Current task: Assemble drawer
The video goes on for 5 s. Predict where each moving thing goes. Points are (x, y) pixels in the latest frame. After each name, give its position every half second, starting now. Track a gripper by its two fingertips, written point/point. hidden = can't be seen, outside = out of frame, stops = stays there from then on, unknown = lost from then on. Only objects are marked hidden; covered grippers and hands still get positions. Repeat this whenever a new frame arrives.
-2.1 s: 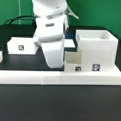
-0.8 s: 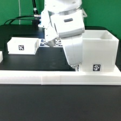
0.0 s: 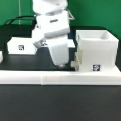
white drawer with knob: (23, 46) (23, 46) (23, 46) (23, 46) (23, 46) (23, 46) (23, 46) (23, 46) (23, 46) (23, 46) (34, 44)
gripper: (60, 65)/(57, 55) (49, 45)/(49, 39) (46, 46)/(51, 39) (33, 40)/(46, 36) (30, 40)/(45, 37) (29, 41)/(46, 40) (28, 46)/(44, 45) (29, 48)/(43, 47) (36, 47)/(37, 47) (36, 47)/(37, 47) (52, 41)/(53, 41)

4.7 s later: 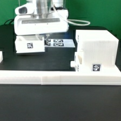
white drawer with knob: (30, 44) (36, 45) (42, 46) (51, 47) (54, 49) (56, 50) (59, 51) (63, 52) (64, 52) (65, 52) (66, 52)
gripper: (42, 45)/(43, 45) (52, 41)/(53, 41) (51, 45)/(52, 45) (54, 45)/(54, 45) (53, 46)/(53, 45) (53, 47)/(53, 47) (54, 48)/(54, 48) (55, 49)/(55, 49) (57, 48)/(57, 48) (60, 50)/(60, 49) (61, 50)/(61, 49)

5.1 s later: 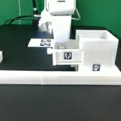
white drawer with knob: (67, 52) (67, 53) (68, 53) (69, 53) (69, 53) (69, 53) (68, 54) (68, 53) (71, 52) (73, 52) (79, 52)
gripper: (61, 50)/(61, 50) (61, 52)/(61, 52) (62, 51)/(62, 51) (62, 51)/(62, 51) (64, 51)/(63, 49) (61, 42)/(58, 36) (55, 41)/(52, 35) (40, 48)/(37, 40) (42, 54)/(39, 45) (50, 55)/(49, 46) (64, 59)/(63, 50)

